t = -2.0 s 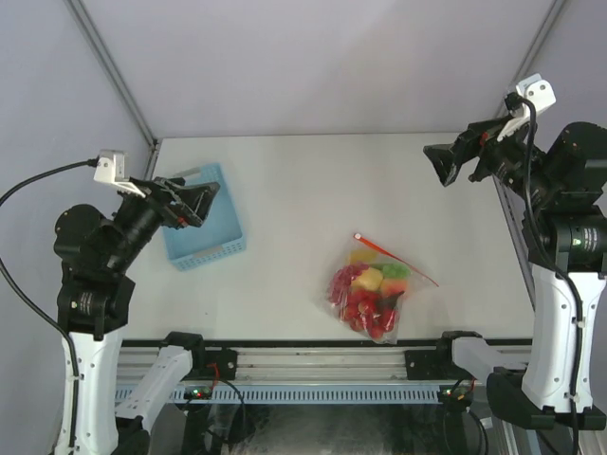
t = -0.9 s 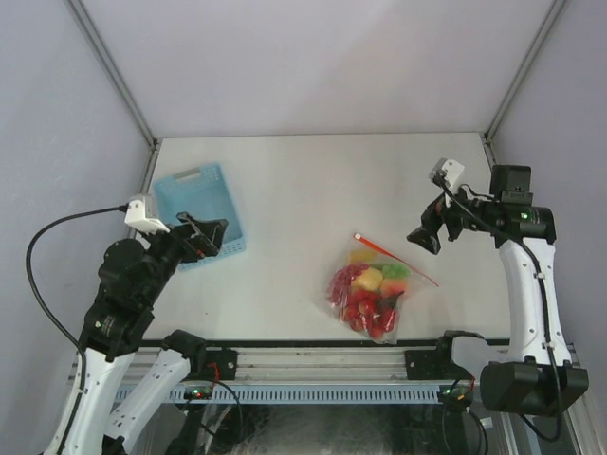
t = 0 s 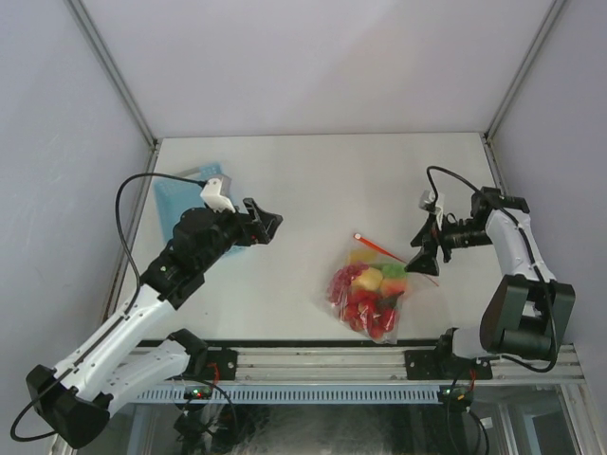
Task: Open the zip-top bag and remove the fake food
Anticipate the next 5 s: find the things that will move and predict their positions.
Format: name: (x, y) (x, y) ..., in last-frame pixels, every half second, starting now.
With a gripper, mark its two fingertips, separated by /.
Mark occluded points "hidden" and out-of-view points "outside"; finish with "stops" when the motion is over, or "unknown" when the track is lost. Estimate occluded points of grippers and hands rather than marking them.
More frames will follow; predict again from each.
clear zip-top bag of fake food: (372, 287) (372, 287) (362, 292) (364, 280) (368, 277) (368, 277) (365, 277) (360, 272) (359, 272) (359, 272) (382, 258)
robot's left gripper: (254, 216)/(280, 217) (262, 230)/(284, 233) (278, 239)/(299, 242) (298, 248)/(319, 257) (310, 263)/(330, 282) (306, 264)/(324, 287) (303, 264)/(321, 284) (283, 234)/(307, 240) (308, 236)/(317, 239) (318, 260)/(320, 261) (374, 212)/(377, 212)
robot's right gripper: (405, 268)/(410, 245) (390, 269)/(395, 257) (373, 268)/(375, 264) (374, 249)/(375, 248) (417, 240)/(427, 224) (417, 275)/(414, 247) (404, 261)/(404, 260) (394, 219)/(394, 219) (402, 229)/(403, 229) (401, 290)/(401, 289) (366, 280)/(367, 278)

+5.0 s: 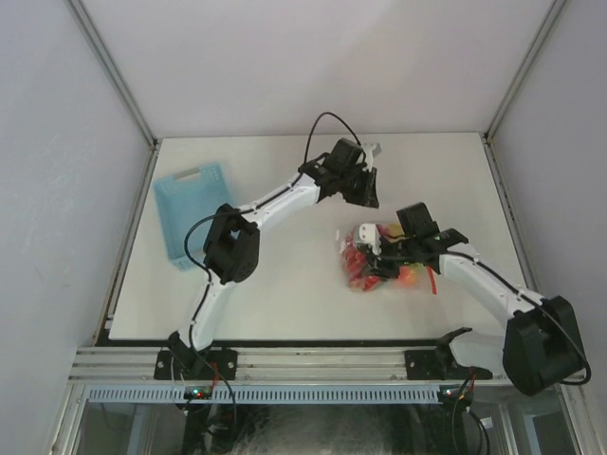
clear zip-top bag of fake food: (384, 257) (381, 253) (376, 252) (361, 249) (349, 246) (349, 246) (346, 242) (340, 238) (334, 242) (331, 248) (324, 245)
robot's left gripper: (373, 205)/(376, 206) (289, 178)/(305, 184) (300, 236)/(319, 256) (309, 248)/(325, 272) (333, 258)/(341, 287) (340, 266)/(340, 293) (336, 269)/(336, 271) (325, 232)/(325, 232) (322, 230)/(322, 230) (314, 230)/(314, 230) (309, 230)/(309, 230)
robot's right gripper: (363, 275)/(363, 272) (380, 256)/(381, 241) (432, 261)/(434, 261) (372, 272)/(373, 271) (382, 253)/(384, 245) (391, 254)/(395, 245) (391, 254)/(395, 245) (399, 242)/(403, 227) (399, 243)/(401, 214) (387, 263)/(385, 230) (387, 248)/(392, 219)

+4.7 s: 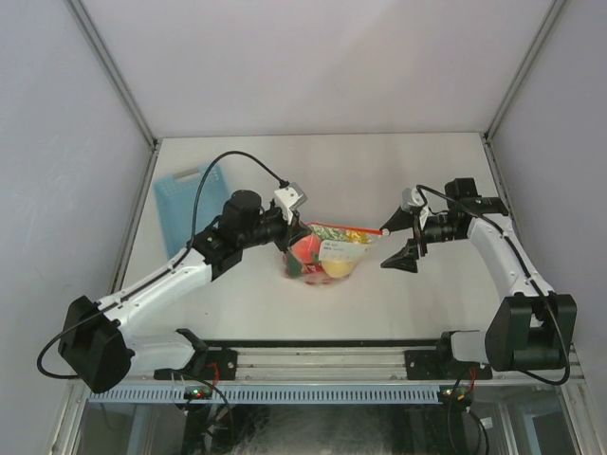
clear zip-top bag of fake food: (329, 251) (319, 240) (318, 232) (333, 230) (346, 227) (350, 227) (363, 232) (368, 236) (369, 238) (360, 241) (357, 260)
robot's left gripper: (311, 231)/(311, 231) (307, 227)/(307, 227) (310, 196)/(310, 196) (340, 205)/(340, 205) (353, 207)/(353, 207) (351, 209)/(361, 189) (293, 194)/(317, 215) (317, 202)/(324, 232) (330, 216)/(330, 219) (330, 218)/(330, 218) (331, 230)/(331, 230)
robot's right gripper: (381, 264)/(380, 231) (395, 226)/(404, 200) (366, 235)/(373, 205) (342, 250)/(358, 218) (342, 225)/(360, 202) (355, 214)/(356, 213) (372, 225)/(372, 224) (375, 234)/(375, 233) (377, 233)/(377, 233) (384, 232)/(387, 211) (391, 249)/(396, 211)

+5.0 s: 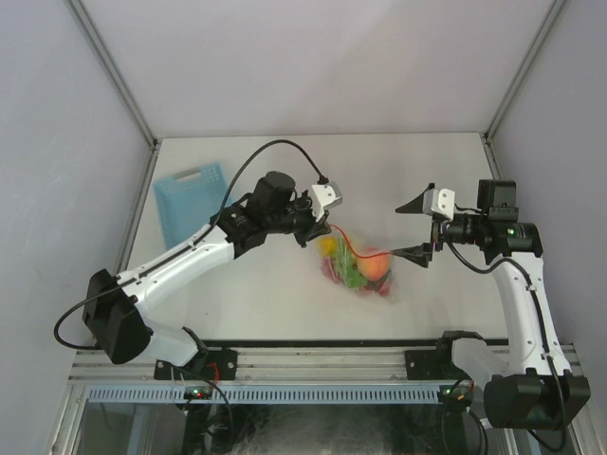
clear zip-top bag of fake food: (357, 262) (352, 258) (351, 258) (350, 255) (353, 253) (357, 250) (359, 246) (357, 249) (356, 255) stops
robot's left gripper: (331, 230)/(331, 230) (329, 231)/(329, 231) (329, 230)/(329, 230) (328, 231)/(328, 231) (326, 219)/(334, 231) (298, 224)/(317, 252) (324, 231)/(333, 248) (333, 231)/(333, 231) (335, 240)/(335, 240) stops
robot's right gripper: (391, 249)/(396, 210) (377, 253)/(379, 212) (358, 257)/(359, 218) (345, 238)/(349, 222) (352, 229)/(352, 228) (361, 228)/(361, 227) (361, 224)/(361, 223) (363, 224)/(363, 223) (351, 245)/(346, 215) (326, 240)/(323, 222) (322, 239)/(321, 229)

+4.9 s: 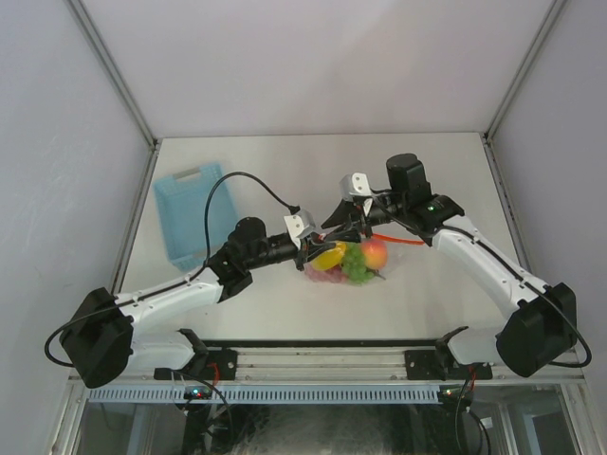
robot's right gripper: (322, 239)/(321, 228) (322, 238)/(322, 235) (327, 236)/(326, 233) (334, 233)/(334, 230) (341, 232)/(341, 229) (350, 232)/(350, 230) (362, 232)/(362, 229) (372, 232)/(372, 230) (381, 235)/(381, 232) (391, 236)/(391, 234) (400, 238)/(400, 235)

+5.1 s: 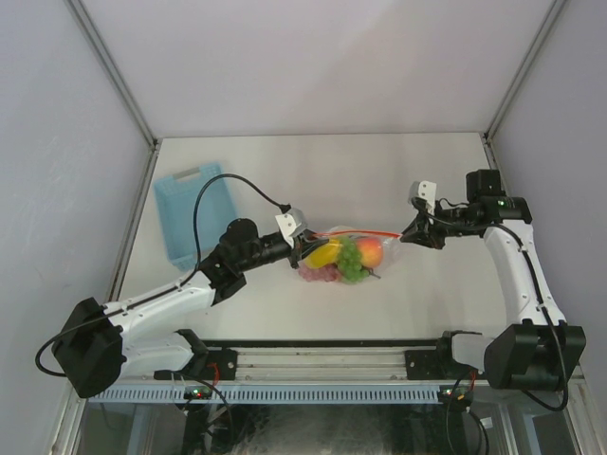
clear zip-top bag of fake food: (350, 254) (350, 254) (350, 253) (349, 253) (348, 261) (349, 267) (352, 268) (353, 266) (350, 253) (397, 205) (388, 234)
robot's left gripper: (328, 238)/(328, 238) (327, 237)/(327, 237) (326, 236)/(326, 236) (326, 236)/(326, 236) (326, 245)/(326, 245) (325, 264)/(325, 264) (324, 265)/(324, 265) (325, 265)/(325, 265) (322, 232)/(325, 240) (317, 158)/(339, 172) (301, 224)/(314, 220)
robot's right gripper: (402, 238)/(402, 235) (409, 239)/(409, 237) (414, 238)/(415, 236) (414, 244)/(418, 228) (378, 232)/(379, 209) (362, 252)/(361, 238) (364, 259)/(362, 244) (361, 253)/(361, 242) (361, 231)/(361, 230) (381, 187)/(382, 187) (359, 231)/(360, 231)

